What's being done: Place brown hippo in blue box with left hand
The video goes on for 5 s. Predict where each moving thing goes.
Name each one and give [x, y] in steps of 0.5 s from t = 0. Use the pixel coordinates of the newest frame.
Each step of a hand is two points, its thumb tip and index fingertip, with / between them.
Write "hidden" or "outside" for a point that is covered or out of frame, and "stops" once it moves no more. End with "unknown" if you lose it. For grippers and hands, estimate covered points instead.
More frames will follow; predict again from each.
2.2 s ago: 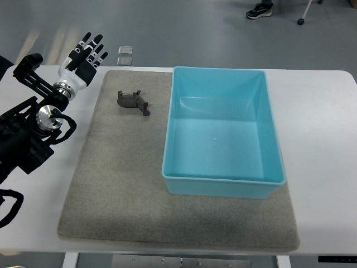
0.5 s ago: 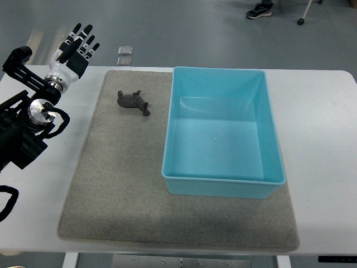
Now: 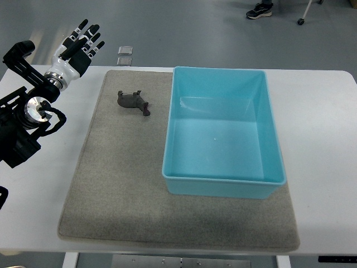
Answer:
black and white robot hand: [98, 26]/[87, 20] [111, 42]/[101, 21] [120, 68]/[116, 36] [125, 89]/[130, 52] [125, 106]/[139, 69] [124, 113]/[143, 78] [126, 117]/[146, 87] [127, 115]/[143, 92] [129, 117]/[147, 90] [132, 122]/[150, 94] [132, 123]/[151, 98]

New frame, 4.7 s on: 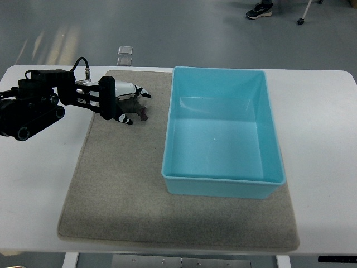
brown toy hippo: [131, 107] [131, 107] [131, 107] [130, 108] [132, 100] [138, 72] [159, 63] [189, 80] [208, 102] [215, 119] [213, 127]
black and white robot hand: [132, 123]/[151, 97] [132, 123]/[151, 99] [129, 119]/[149, 95] [130, 114]/[141, 102] [133, 106]/[141, 96] [138, 78]/[147, 67] [160, 70]/[170, 58] [191, 88]/[202, 76] [209, 110]/[221, 99] [217, 126]/[229, 116] [214, 133]/[229, 122]

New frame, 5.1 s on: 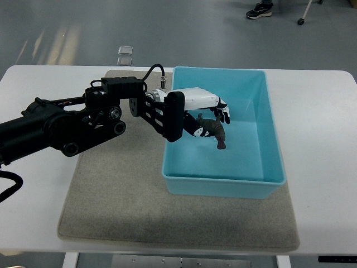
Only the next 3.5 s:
brown toy hippo: [213, 129] [209, 139] stops
black and white robot hand: [213, 134]/[229, 123] [211, 126]/[231, 109] [179, 79]/[184, 63] [146, 31]/[138, 17] [116, 5]/[97, 0] [97, 0]/[84, 0] [99, 0]/[86, 0] [100, 0]/[88, 0]

